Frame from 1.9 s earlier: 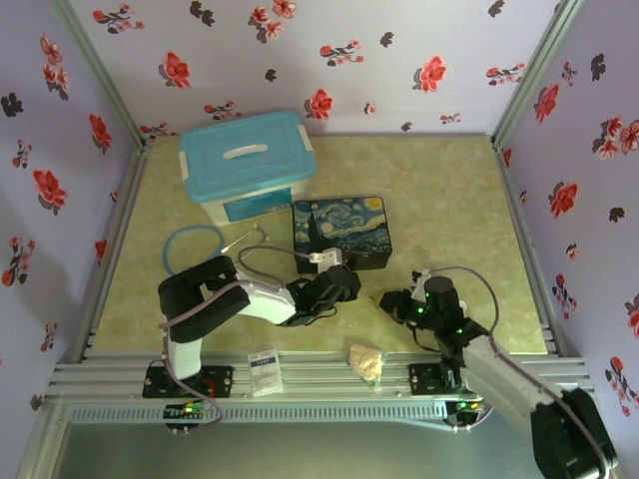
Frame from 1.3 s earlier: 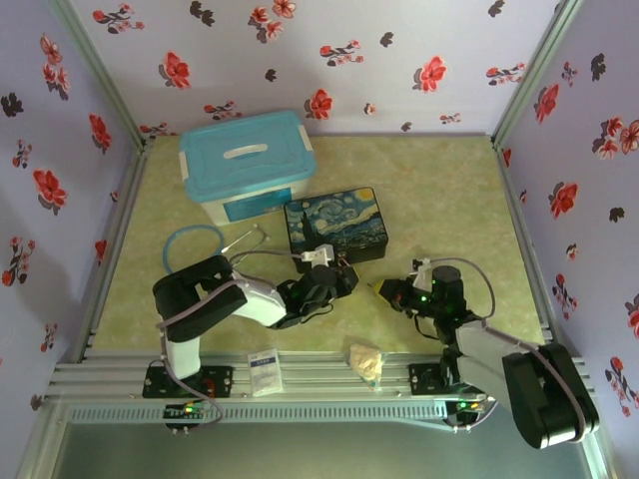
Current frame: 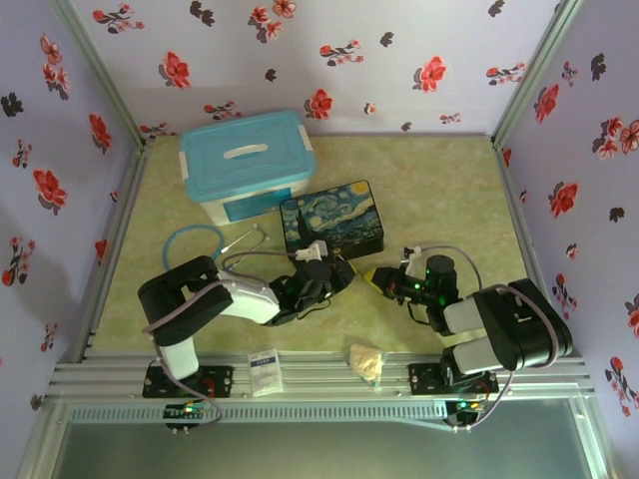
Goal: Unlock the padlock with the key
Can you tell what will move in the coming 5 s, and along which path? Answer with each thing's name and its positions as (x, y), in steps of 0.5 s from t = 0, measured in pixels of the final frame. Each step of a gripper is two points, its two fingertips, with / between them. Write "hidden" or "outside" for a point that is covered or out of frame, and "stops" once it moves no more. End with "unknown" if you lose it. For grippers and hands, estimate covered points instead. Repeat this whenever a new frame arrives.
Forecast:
brass padlock: (345, 266) (345, 266) (345, 265) (343, 264) (342, 263) (345, 257) (349, 249) stops
small key: (363, 276) (360, 276) (359, 276) (358, 275) (357, 275) (359, 277) (361, 276) (364, 267) (365, 264) stops
robot's left gripper: (351, 269)/(353, 267) (350, 269)/(352, 267) (349, 267)/(351, 266) (348, 267)/(350, 266) (346, 267)/(348, 265) (348, 264)/(350, 262) (355, 252)/(357, 250) stops
robot's right gripper: (366, 275)/(366, 276) (363, 275)/(363, 275) (362, 277)/(362, 277) (360, 275)/(360, 275) (359, 276)/(359, 276) (360, 276)/(360, 276) (365, 275)/(365, 275) (367, 266)/(367, 266) (367, 265)/(367, 265) stops

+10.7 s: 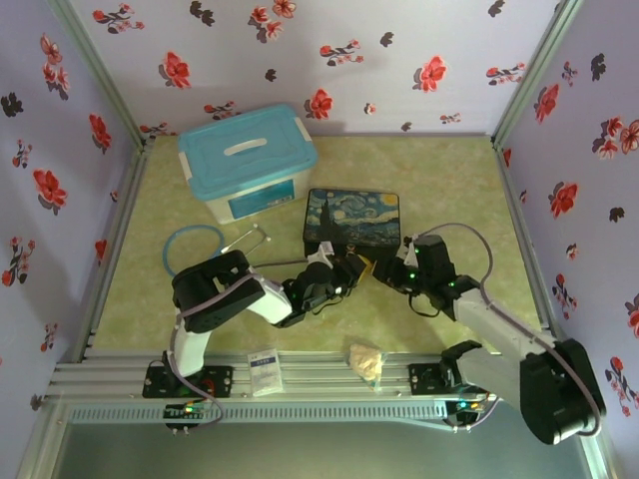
Starry Night tin box: (351, 226) (350, 227) (349, 229) (348, 230) (346, 231) (344, 232) (343, 233) (336, 234) stops
brass padlock: (361, 258) (358, 261) (356, 263) (353, 265) (348, 266) (344, 267) (343, 268) (335, 272) hidden hidden hidden
small key: (374, 268) (371, 272) hidden hidden hidden (355, 280) (355, 282) (349, 286) hidden hidden hidden
robot's left gripper: (368, 264)/(369, 262) (362, 270)/(363, 268) (362, 269)/(363, 267) (359, 270)/(360, 268) (356, 270)/(357, 268) (351, 274)/(352, 272) (350, 275)/(351, 274) (342, 281)/(344, 279) (328, 282)/(330, 281) (319, 281)/(323, 280) (313, 285)/(322, 284)
robot's right gripper: (374, 270)/(382, 274) (372, 277)/(383, 275) (365, 281)/(375, 276) (360, 281)/(371, 274) (360, 279)/(365, 276) (354, 283)/(357, 282) (353, 286)/(356, 285) (358, 275)/(366, 276) (372, 265)/(383, 267) stops

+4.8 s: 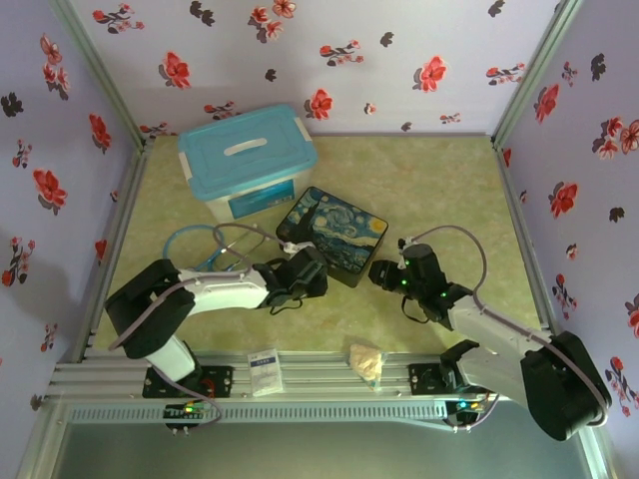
robot's left gripper: (314, 282)/(323, 281) (311, 288)/(322, 287) (319, 283)/(331, 281) (323, 278)/(333, 276) (316, 278)/(323, 278) (314, 280)/(322, 282) (317, 282)/(327, 285) (309, 265)/(325, 267) (281, 247)/(300, 246) (280, 253)/(299, 252) (277, 258)/(295, 257)
robot's right gripper: (373, 267)/(383, 270) (373, 267)/(383, 270) (374, 265)/(384, 268) (374, 267)/(385, 270) (374, 269)/(385, 272) (374, 269)/(385, 272) (374, 270)/(385, 273) (366, 273)/(379, 275) (326, 276)/(345, 276) (318, 276)/(337, 276) (318, 275)/(330, 275)

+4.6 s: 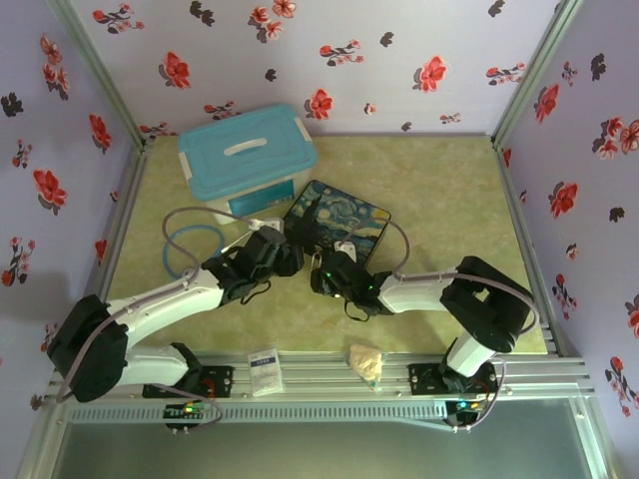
Starry Night tin box: (334, 231) (338, 230) (344, 230) (354, 233) (356, 229) (358, 221) (360, 221) (362, 219) (365, 214) (366, 210) (365, 216)
brass padlock: (316, 267) (324, 270) (334, 272) (349, 275) (352, 271) (356, 264) (356, 262) (359, 259) (365, 251) (369, 246) (367, 255)
robot's left gripper: (280, 253)/(299, 252) (276, 257)/(295, 256) (279, 248)/(298, 247) (301, 229)/(322, 231) (311, 223)/(326, 224) (309, 221)/(324, 223) (308, 222)/(327, 222) (305, 219)/(325, 216) (314, 213)/(325, 212) (313, 212)/(325, 210) (304, 219)/(324, 215)
robot's right gripper: (317, 276)/(336, 276) (319, 275)/(328, 275) (340, 282)/(347, 283) (351, 284)/(359, 286) (351, 278)/(358, 281) (355, 269)/(361, 273) (357, 266)/(363, 271) (357, 267)/(363, 271) (364, 256)/(369, 260) (371, 249)/(375, 254) (359, 263)/(365, 267)

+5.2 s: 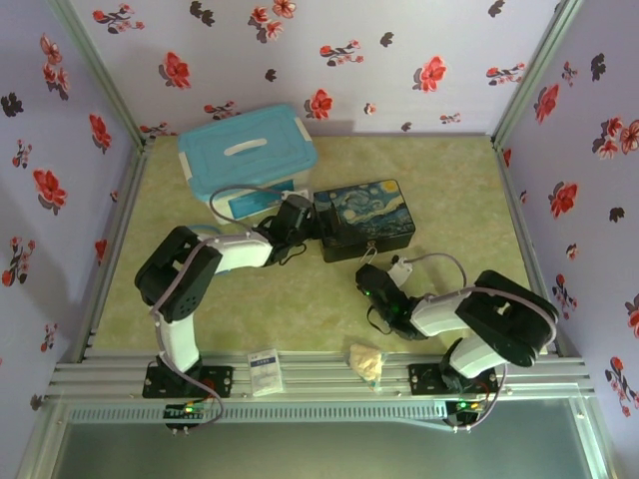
Starry Night tin box: (364, 221) (367, 216) (369, 211) (367, 210) stops
brass padlock: (365, 260) (366, 252) (370, 248) (371, 242) hidden (386, 256) (387, 272) (397, 283) (407, 289) stops
small key: hidden hidden hidden hidden hidden hidden (381, 282) (394, 295) (406, 303) stops
robot's left gripper: (313, 222)/(334, 217) (318, 214)/(330, 212) (317, 211)/(329, 210) (317, 211)/(328, 210) (316, 210)/(328, 210) (312, 205)/(325, 205) (314, 196)/(329, 195) (303, 192)/(322, 192) (277, 206)/(301, 207) (176, 246)/(216, 240) (165, 243)/(201, 237)
robot's right gripper: (365, 267)/(370, 272) (367, 260)/(371, 265) (369, 254)/(373, 258) (370, 244)/(371, 249) (390, 242)/(390, 247) (388, 245)/(391, 250) (384, 272)/(389, 276) (394, 285)/(401, 288) (401, 284)/(420, 288) (434, 238)/(469, 248) (453, 234)/(485, 248)

